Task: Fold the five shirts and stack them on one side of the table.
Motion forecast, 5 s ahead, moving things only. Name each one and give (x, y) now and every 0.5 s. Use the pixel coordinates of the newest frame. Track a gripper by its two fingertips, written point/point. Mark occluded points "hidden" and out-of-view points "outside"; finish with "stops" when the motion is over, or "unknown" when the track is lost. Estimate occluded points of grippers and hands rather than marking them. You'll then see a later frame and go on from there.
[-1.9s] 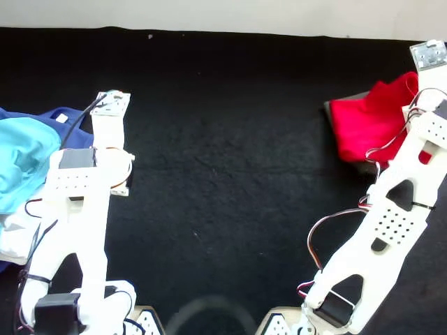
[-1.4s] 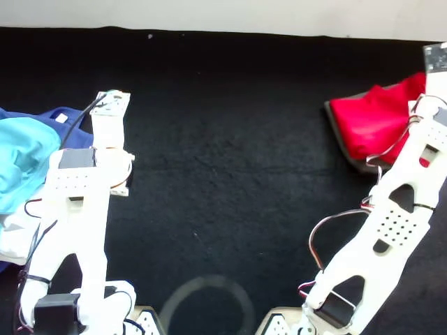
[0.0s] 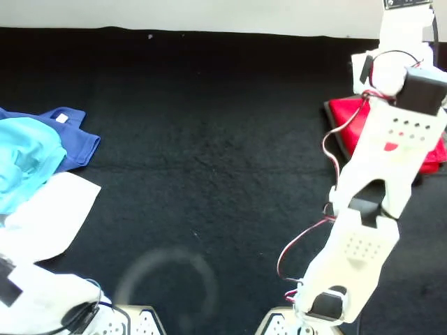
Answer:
turquoise printed shirt: (20, 162) (21, 162) (35, 166) (88, 164) (155, 161) (177, 172) stops
left gripper: outside outside (102, 130)/(92, 130) (168, 145)/(159, 142) (248, 163)/(233, 154) (185, 168)/(153, 157) (141, 202)/(116, 193) (136, 187)/(111, 182) (130, 175)/(104, 171) (131, 197)/(107, 191) (130, 211)/(105, 204)
right gripper: (369, 85)/(406, 88) (359, 128)/(400, 135) (336, 195)/(378, 204) (330, 221)/(369, 231) (334, 224)/(372, 235) (324, 222)/(362, 230) (305, 223)/(341, 224) (298, 223)/(332, 221) stops

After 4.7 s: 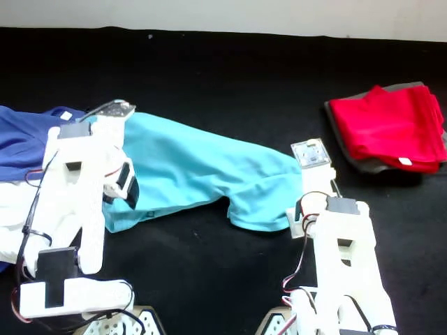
turquoise printed shirt: (177, 172) (177, 172) (177, 172) (178, 171) (178, 171) (176, 177) (175, 178) (175, 180) (179, 184) (181, 182) (181, 179)
left gripper: (133, 208)/(110, 202) (128, 213)/(103, 205) (129, 213)/(119, 210) (131, 194)/(123, 191) (141, 204)/(131, 199) (147, 235)/(128, 225) (152, 219)/(130, 209) (158, 229)/(137, 219) (173, 246)/(154, 233) (154, 241)/(133, 231) (152, 220)/(131, 210)
right gripper: (296, 221)/(330, 220) (296, 221)/(330, 220) (296, 221)/(330, 220) (296, 220)/(330, 219) (297, 216)/(330, 215) (294, 215)/(327, 213) (280, 210)/(312, 205) (280, 210)/(309, 204) (297, 206)/(327, 205) (298, 205)/(328, 204) (295, 214)/(325, 212)

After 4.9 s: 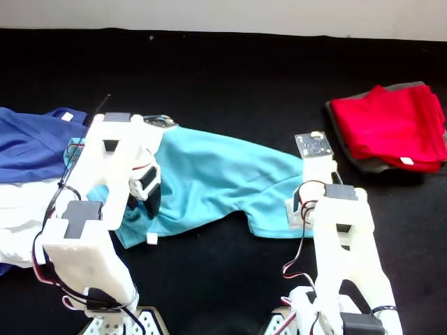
left gripper: (152, 218)/(131, 209) (149, 226)/(129, 213) (151, 249)/(134, 237) (146, 241)/(137, 236) (142, 228)/(135, 223) (155, 248)/(142, 234) (134, 249)/(119, 238) (135, 249)/(120, 242) (133, 254)/(125, 249) (129, 227)/(121, 222) (126, 209)/(119, 204)
right gripper: (295, 214)/(325, 212) (295, 214)/(325, 212) (295, 214)/(325, 212) (295, 214)/(325, 212) (295, 214)/(325, 212) (295, 214)/(325, 212) (295, 214)/(325, 212) (295, 214)/(325, 212) (295, 214)/(325, 212) (300, 206)/(331, 205) (301, 198)/(333, 198)

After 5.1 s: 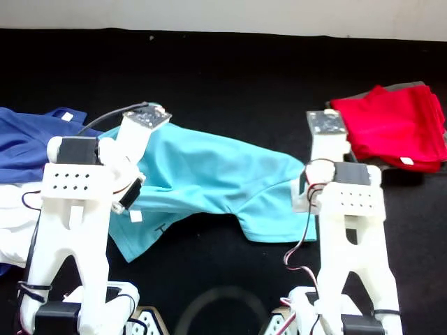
turquoise printed shirt: (184, 181) (181, 180) (180, 180) (185, 177) (198, 180) (202, 187) (204, 191) stops
left gripper: (126, 208)/(119, 203) (121, 201)/(113, 196) (119, 202)/(111, 198) (142, 201)/(134, 197) (183, 225)/(175, 219) (201, 258)/(193, 248) (204, 267)/(193, 249) (213, 284)/(206, 265) (217, 289)/(210, 270) (218, 287)/(212, 270) (220, 283)/(215, 268)
right gripper: (301, 197)/(333, 197) (285, 220)/(314, 216) (282, 225)/(299, 222) (319, 193)/(329, 193) (356, 177)/(366, 178) (361, 185)/(370, 187) stops

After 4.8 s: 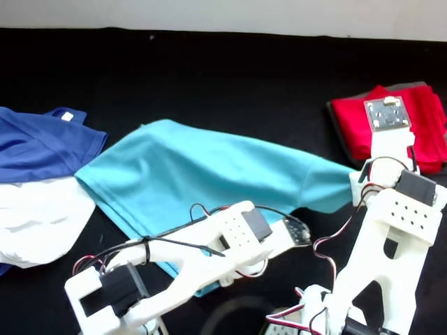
turquoise printed shirt: (205, 194) (205, 194) (205, 194) (205, 194) (205, 194) (209, 180) (235, 155) (276, 139) (274, 151) (271, 166) (267, 193)
left gripper: (221, 281)/(216, 269) (219, 288)/(212, 268) (219, 285)/(213, 269) (219, 282)/(214, 270) (219, 279)/(215, 271) (203, 238)/(197, 231) (170, 176)/(161, 169) (151, 150)/(140, 143) (122, 133)/(109, 127) (115, 132)/(102, 127) (102, 149)/(91, 138)
right gripper: (361, 185)/(370, 187) (361, 185)/(370, 187) (361, 185)/(370, 187) (361, 185)/(370, 187) (361, 185)/(370, 187) (366, 166)/(375, 168) (384, 119)/(396, 121) (421, 76)/(432, 79) (442, 91)/(446, 97) (435, 99)/(444, 105) (434, 142)/(444, 151)

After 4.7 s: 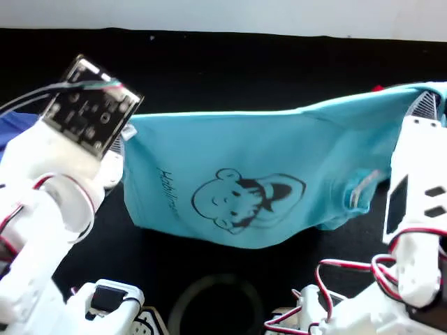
turquoise printed shirt: (275, 169) (262, 210) (252, 236) (242, 214) (233, 191) (227, 165) (223, 151) (225, 178) (228, 186) (230, 195) (231, 198)
left gripper: (121, 134)/(108, 128) (90, 158)/(79, 145) (79, 166)/(70, 149) (95, 141)/(86, 128) (111, 116)/(102, 108) (124, 86)/(114, 82) (131, 75)/(122, 70) (135, 119)/(126, 114) (129, 154)/(121, 149) (126, 201)/(119, 195) (133, 226)/(125, 221)
right gripper: (428, 94)/(443, 98) (438, 175)/(445, 186) (438, 220)/(440, 235) (402, 171)/(407, 180) (366, 121)/(375, 125) (335, 67)/(346, 67) (322, 60)/(332, 61) (298, 110)/(307, 110) (303, 146)/(312, 145) (307, 204)/(316, 202) (309, 240)/(318, 238)

